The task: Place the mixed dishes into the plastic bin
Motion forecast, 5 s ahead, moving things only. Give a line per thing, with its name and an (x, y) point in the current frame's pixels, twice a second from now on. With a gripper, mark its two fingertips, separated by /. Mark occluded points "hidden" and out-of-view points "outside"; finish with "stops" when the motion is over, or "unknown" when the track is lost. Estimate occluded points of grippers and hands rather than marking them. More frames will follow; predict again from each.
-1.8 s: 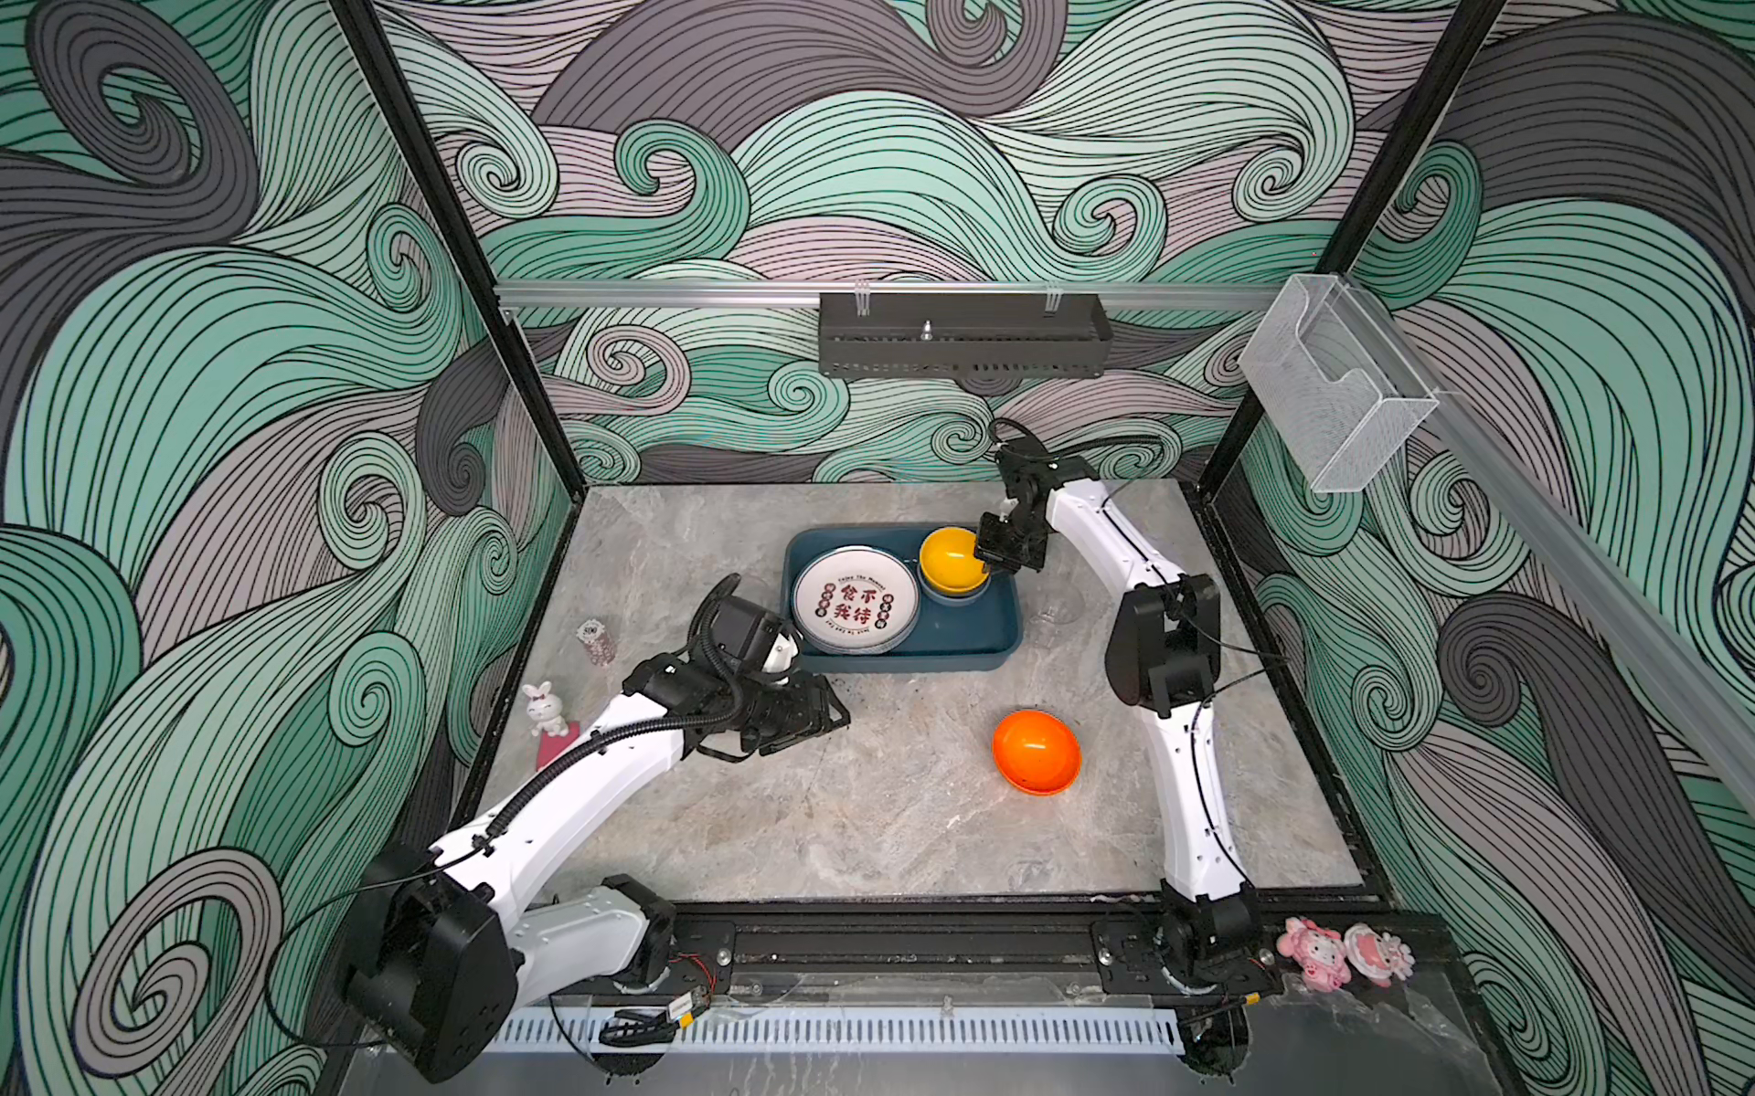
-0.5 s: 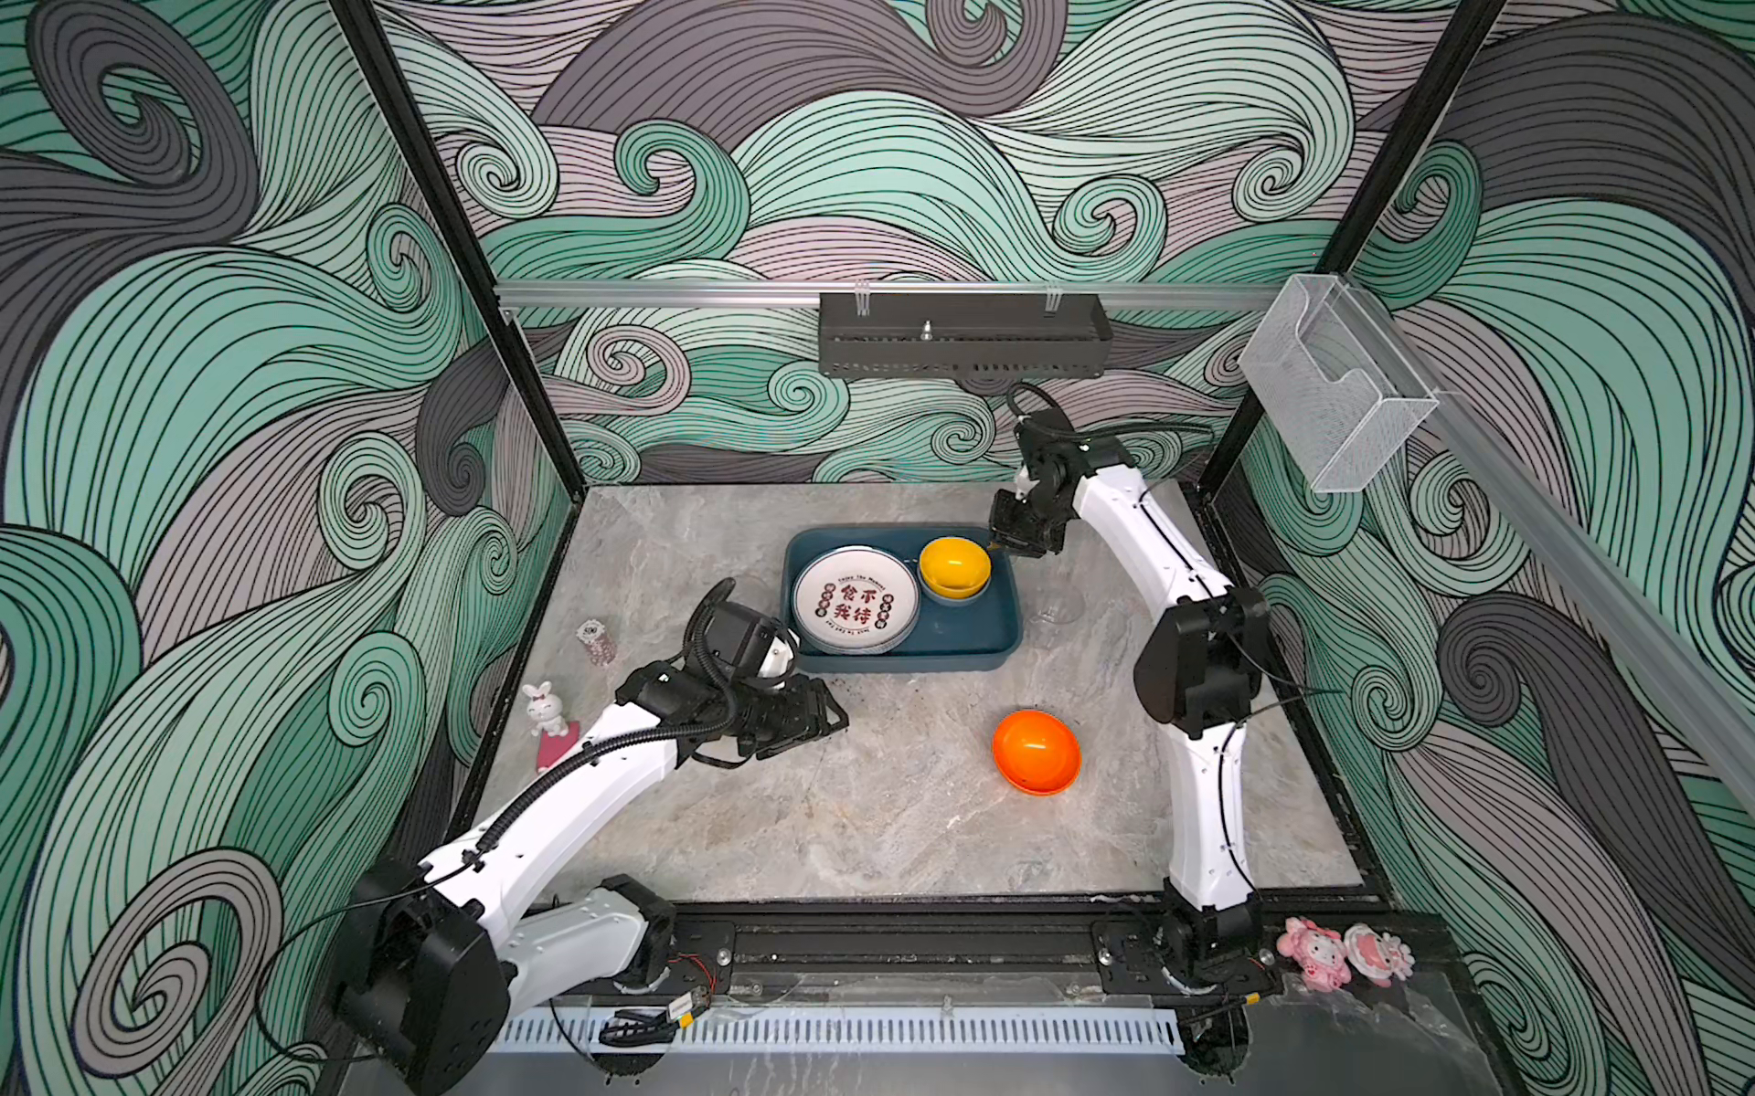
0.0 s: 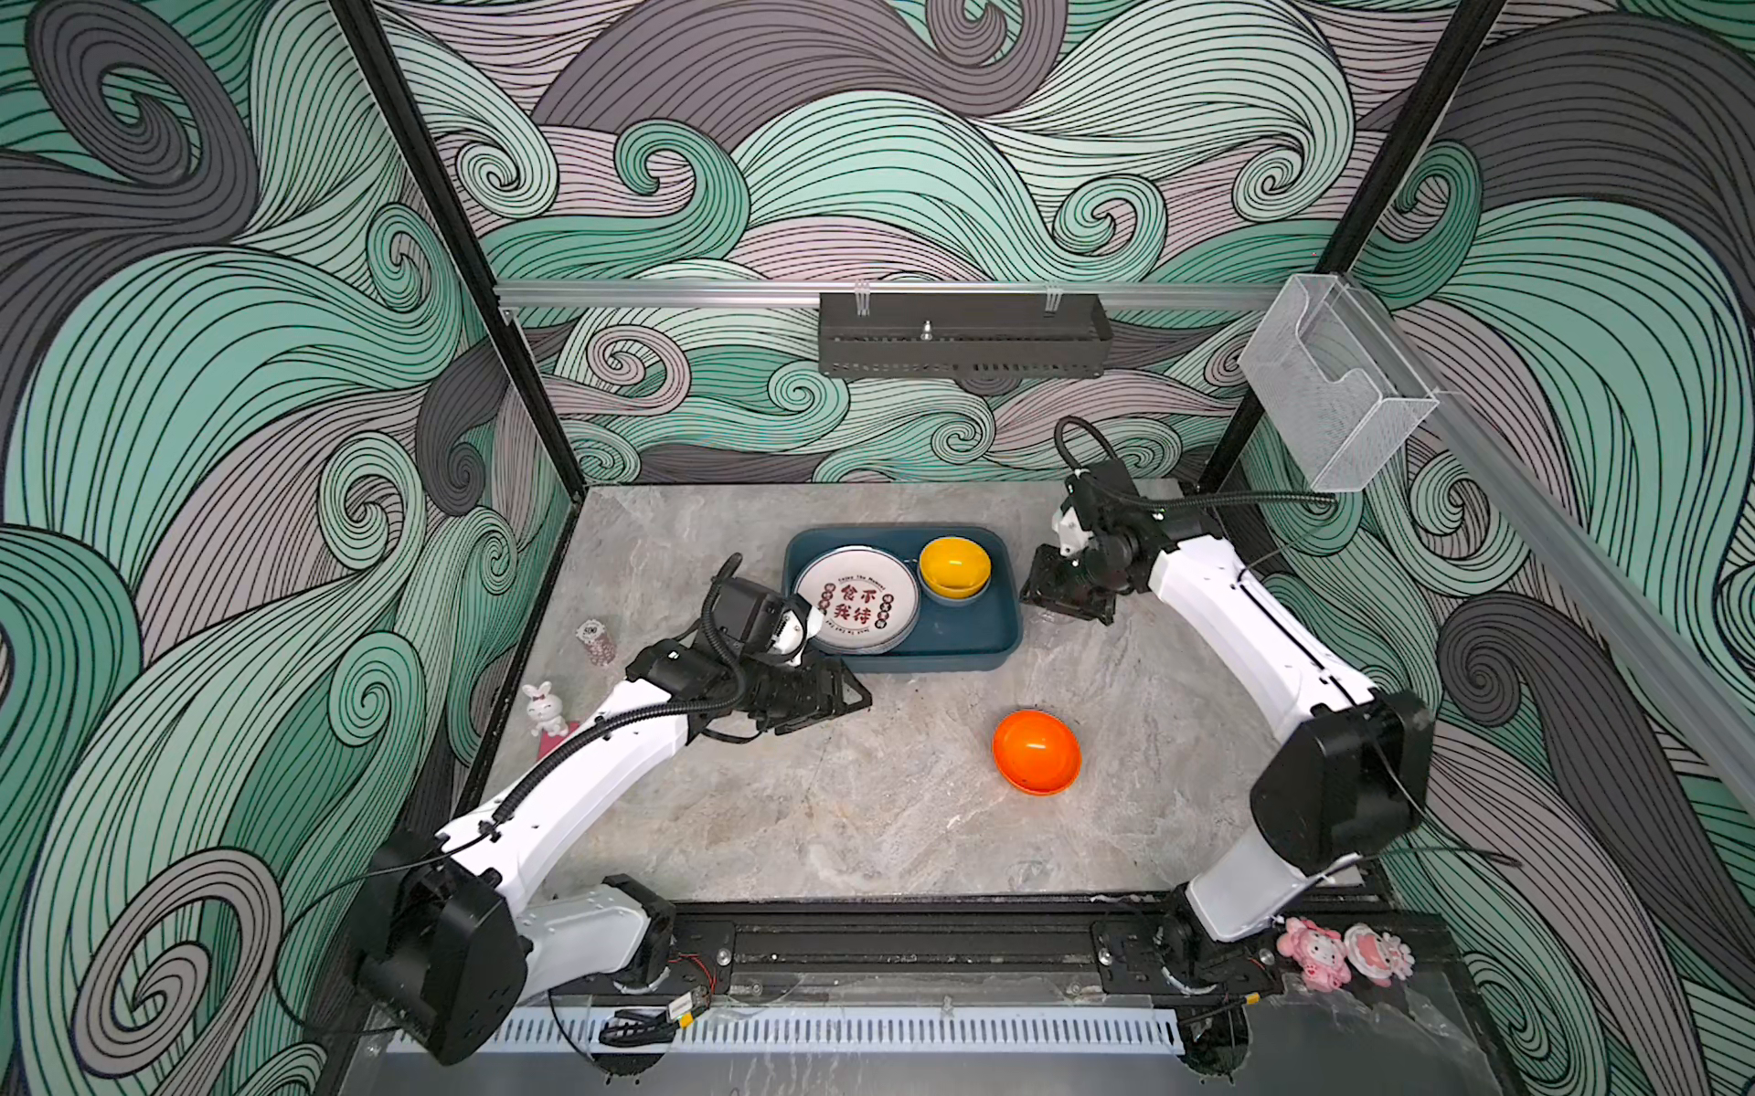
orange bowl: (1034, 748) (1034, 748) (1034, 748) (1034, 748) (1034, 748) (1029, 726) (1016, 682) (994, 630) (976, 588) (957, 545) (955, 545)
robot's left gripper: (834, 710)/(869, 699) (870, 718)/(905, 709) (892, 739)/(928, 736) (892, 739)/(927, 736) (887, 745)/(922, 742) (878, 738)/(914, 736) (853, 718)/(890, 713) (816, 712)/(854, 702) (799, 714)/(836, 702) stops
robot's right gripper: (1022, 598)/(1046, 605) (1062, 704)/(1090, 713) (1065, 752)/(1092, 762) (1065, 763)/(1075, 767) (1070, 767)/(1072, 768) (1063, 743)/(1065, 743) (1051, 694)/(1053, 695) (1026, 641)/(1028, 641) (1005, 593)/(1006, 593) (993, 557)/(994, 558) (988, 555)/(990, 556)

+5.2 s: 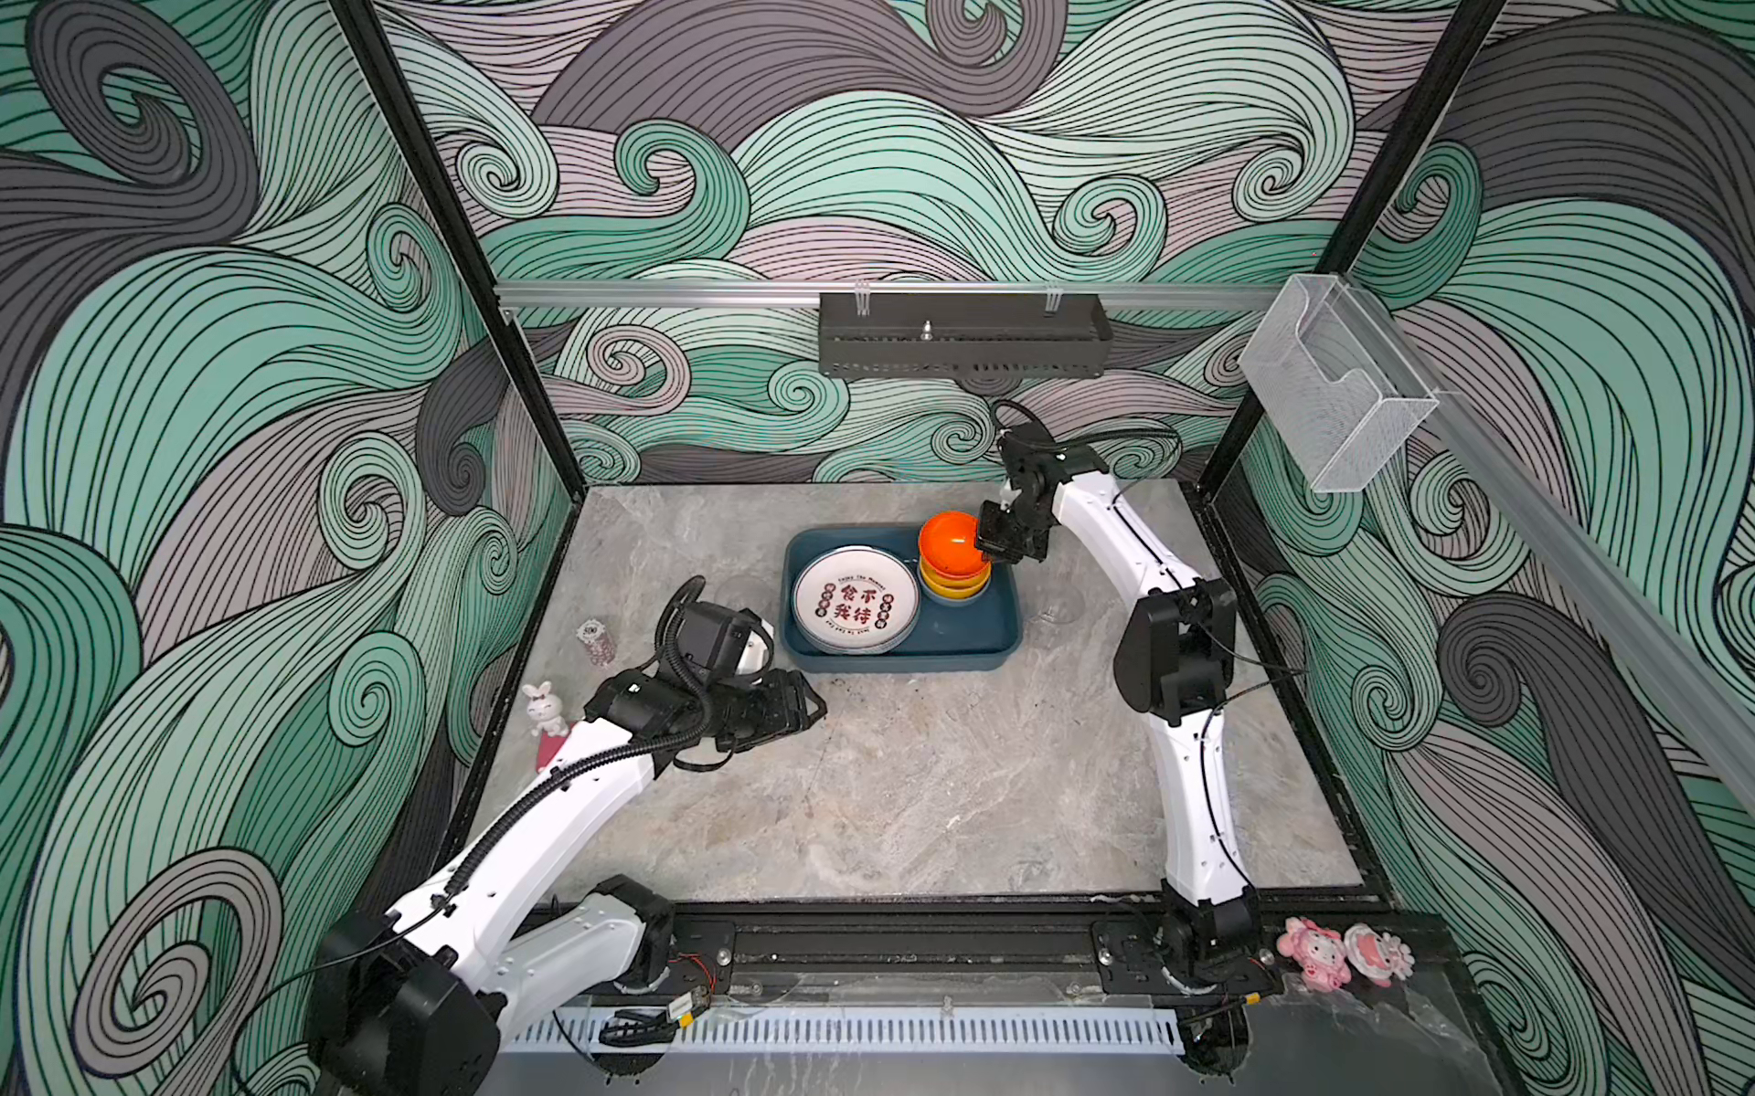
robot's left gripper: (787, 720)/(824, 707) (788, 724)/(825, 710) (789, 728)/(826, 714) (788, 731)/(824, 717) (788, 731)/(824, 716) (766, 716)/(802, 701) (715, 717)/(753, 694) (701, 699)/(734, 675) (707, 679)/(731, 662) (718, 679)/(732, 668) (721, 682)/(729, 676)
robot's right gripper: (987, 557)/(989, 557) (987, 561)/(989, 562) (986, 568)/(988, 568) (983, 566)/(989, 568) (982, 564)/(996, 569) (996, 541)/(1012, 546) (979, 612)/(999, 615) (956, 669)/(978, 669) (929, 681)/(950, 677) stops

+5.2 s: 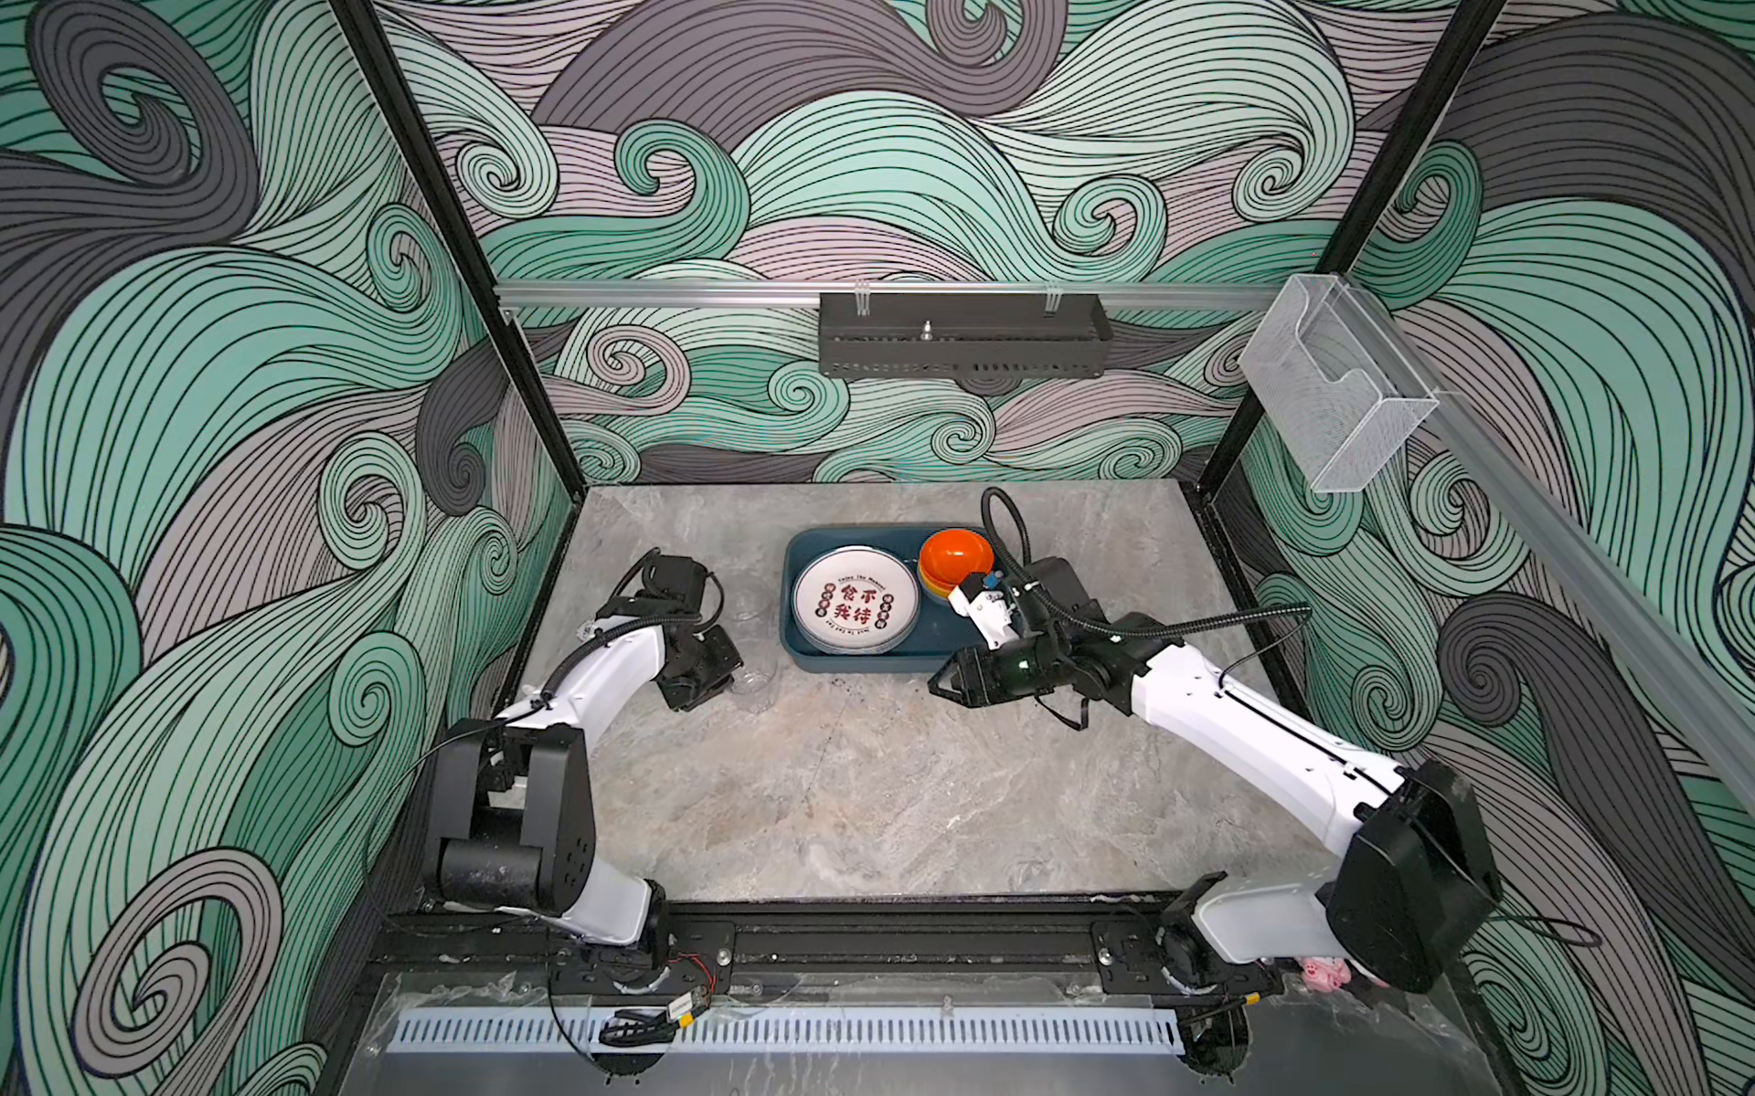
clear plastic cup: (751, 682) (753, 672) (765, 660) (811, 654) (854, 652) (876, 652) (875, 652) (873, 652) (888, 644) (932, 615) (960, 604)
robot's left gripper: (722, 683)/(727, 679) (722, 686)/(723, 685) (735, 679)/(735, 679) (773, 667)/(774, 667) (824, 664)/(825, 664) (840, 660)/(841, 660) (842, 656)/(843, 655) (839, 653)/(841, 652) (842, 632)/(848, 630) (831, 644)/(848, 638) (805, 660)/(829, 652)
robot's right gripper: (930, 688)/(950, 684) (931, 688)/(952, 684) (926, 656)/(951, 652) (903, 640)/(930, 634) (880, 643)/(908, 636) (872, 636)/(897, 630) (884, 632)/(895, 630) (889, 631)/(896, 629) (915, 627)/(916, 627) (964, 597)/(965, 597) (1002, 584)/(1004, 584)

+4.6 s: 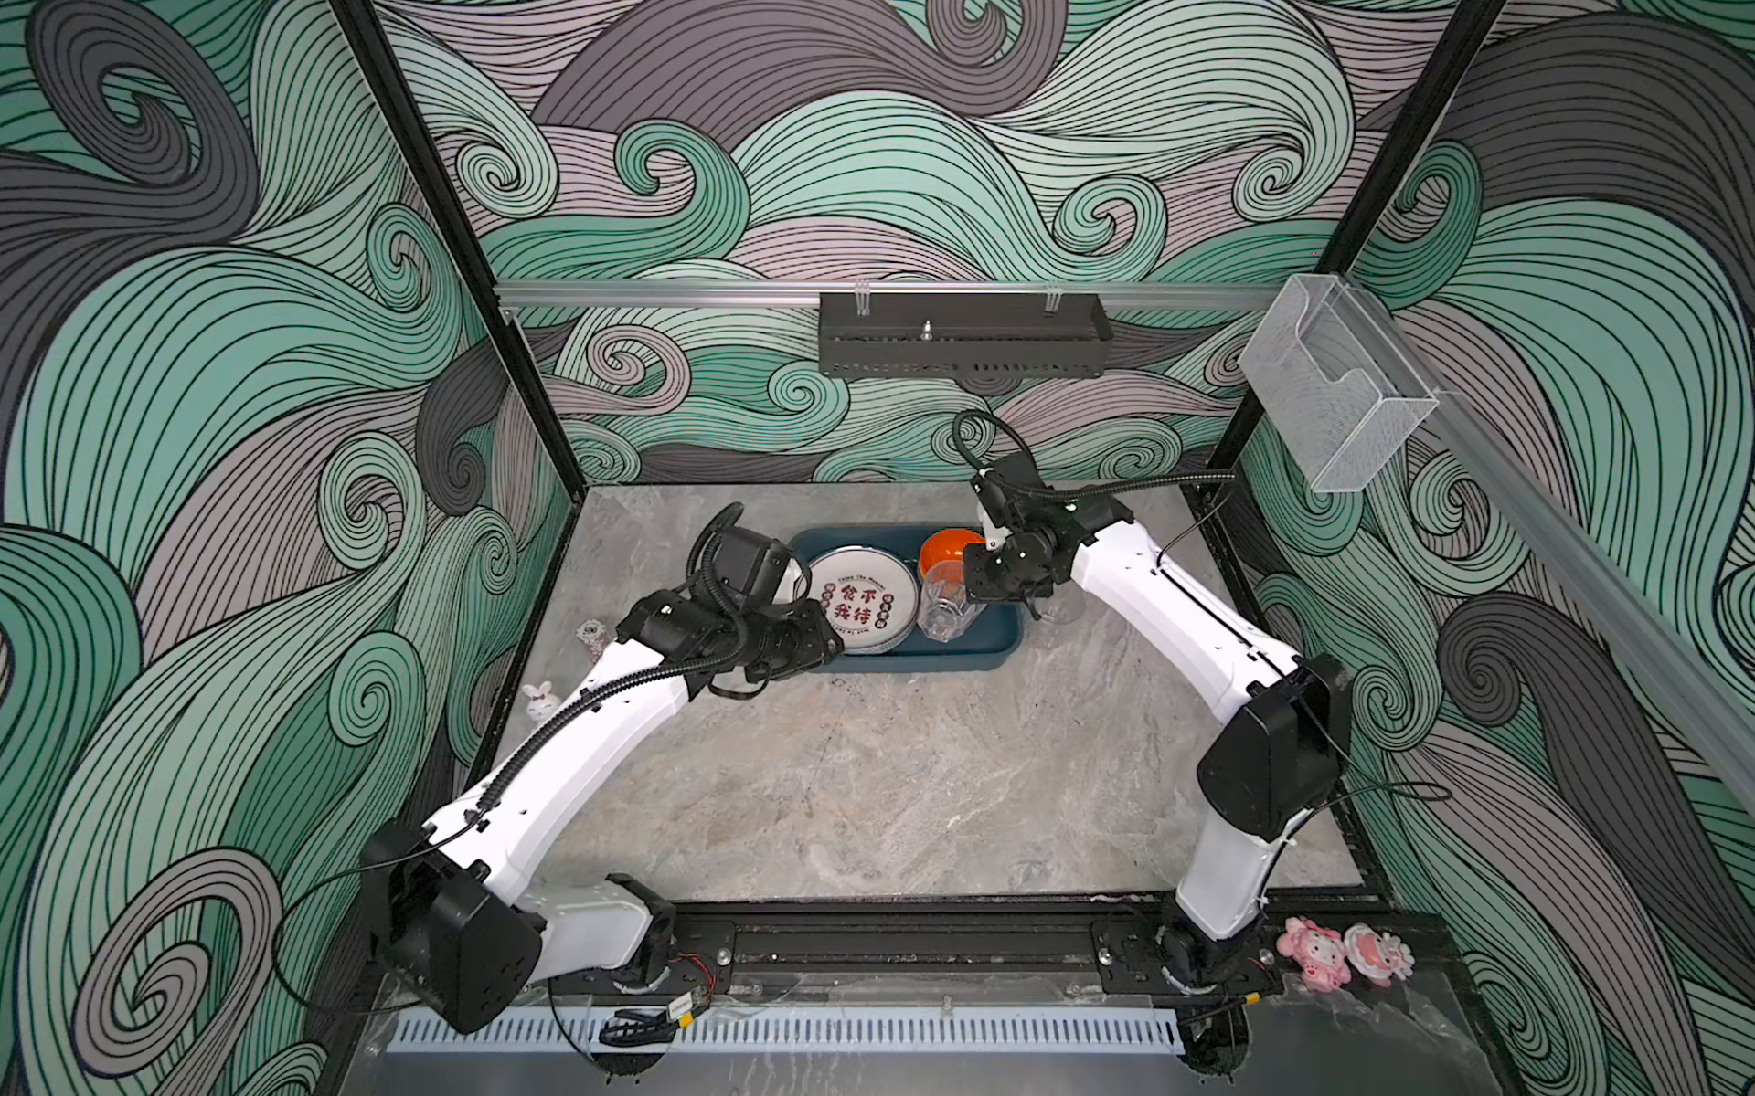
robot's left gripper: (823, 652)/(842, 646) (802, 666)/(825, 658) (795, 673)/(818, 663) (793, 675)/(816, 666) (792, 678)/(815, 668) (792, 677)/(815, 667) (771, 658)/(794, 647) (730, 617)/(761, 597) (715, 607)/(745, 585) (724, 614)/(738, 602) (730, 614)/(730, 614)
robot's right gripper: (980, 591)/(982, 591) (1003, 588)/(1004, 588) (999, 602)/(1000, 602) (997, 604)/(999, 604) (995, 611)/(997, 611) (989, 608)/(1003, 609) (998, 591)/(1017, 592) (962, 627)/(984, 627) (952, 660)/(974, 657) stops

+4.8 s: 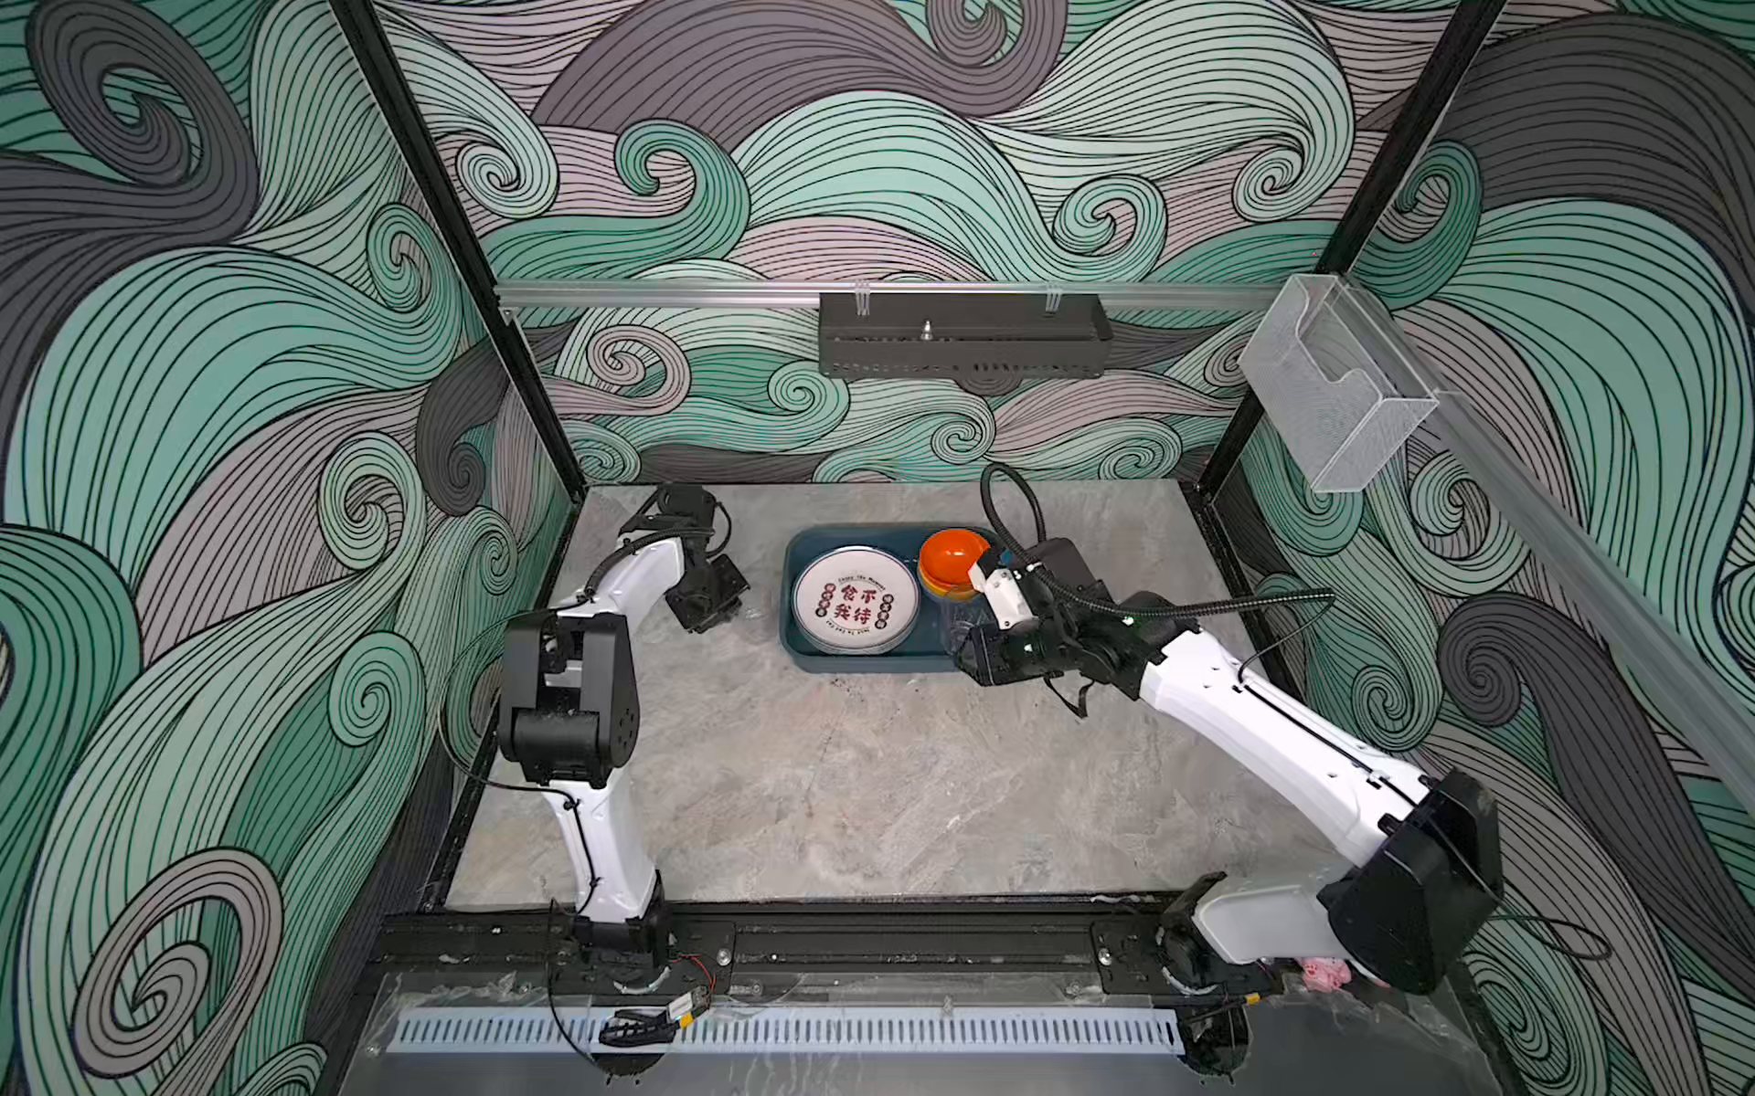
clear plastic cup: (740, 600) (748, 597) (755, 596) (779, 612) (824, 624) (863, 637) (884, 648) (888, 652) (891, 650) (912, 631) (945, 605)
robot's left gripper: (728, 612)/(734, 608) (729, 615)/(729, 615) (720, 601)/(720, 600) (743, 620)/(744, 620) (795, 627)/(795, 626) (835, 638)/(835, 638) (853, 642)/(853, 641) (857, 641)/(858, 641) (859, 633)/(863, 632) (859, 621)/(869, 619) (839, 649)/(861, 644)
robot's right gripper: (955, 661)/(976, 657) (956, 660)/(978, 656) (955, 642)/(977, 638) (938, 615)/(962, 613) (918, 609)/(944, 609) (898, 614)/(924, 613) (889, 622)/(913, 622) (901, 626)/(912, 625) (910, 624)/(917, 623) (946, 615)/(948, 615) (987, 593)/(989, 593)

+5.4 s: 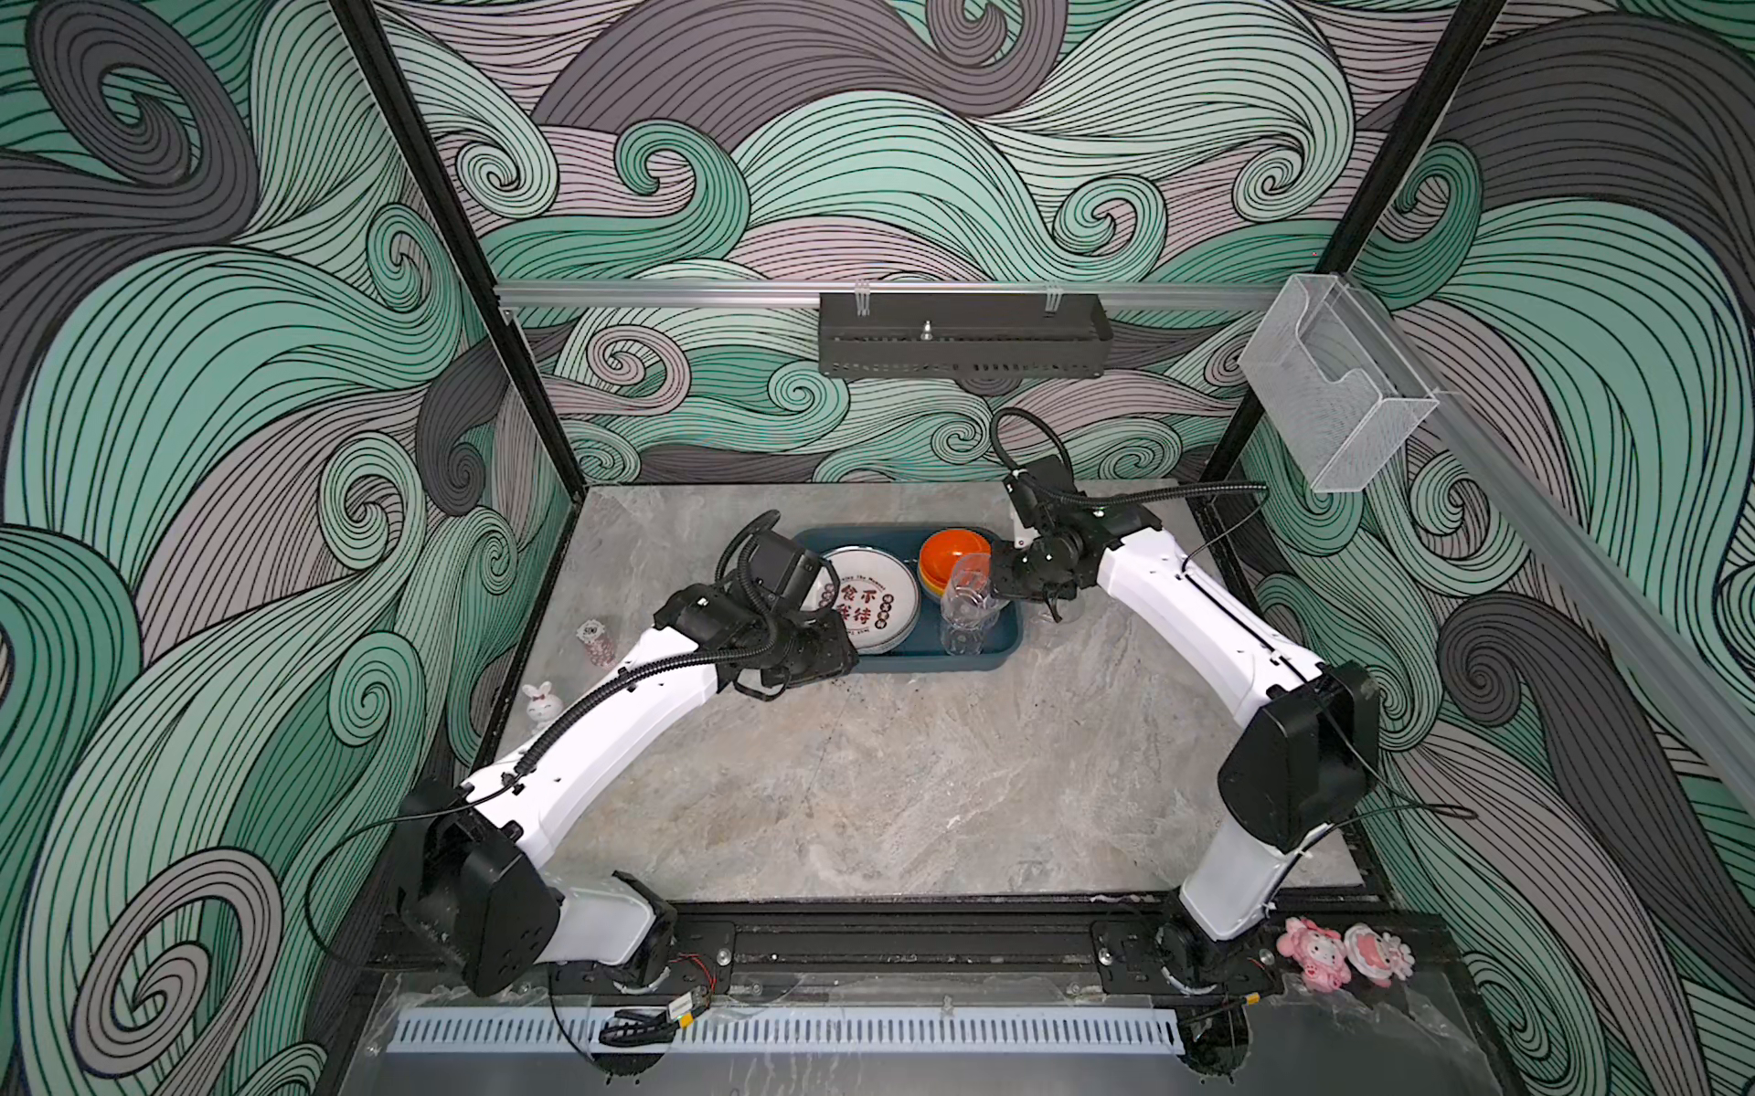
robot's left gripper: (832, 665)/(857, 658) (827, 676)/(852, 669) (826, 677)/(851, 670) (827, 680)/(852, 672) (826, 685)/(851, 677) (825, 687)/(849, 679) (830, 692)/(857, 683) (866, 682)/(895, 676) (897, 690)/(925, 689) stops
robot's right gripper: (1005, 586)/(1007, 586) (1008, 580)/(1009, 580) (1010, 579)/(1011, 579) (1006, 587)/(1008, 587) (1000, 591)/(1008, 592) (999, 586)/(1012, 587) (1006, 568)/(1025, 571) (1045, 576)/(1076, 584) (1070, 586)/(1101, 599) (1070, 602)/(1097, 615) (1072, 614)/(1085, 621)

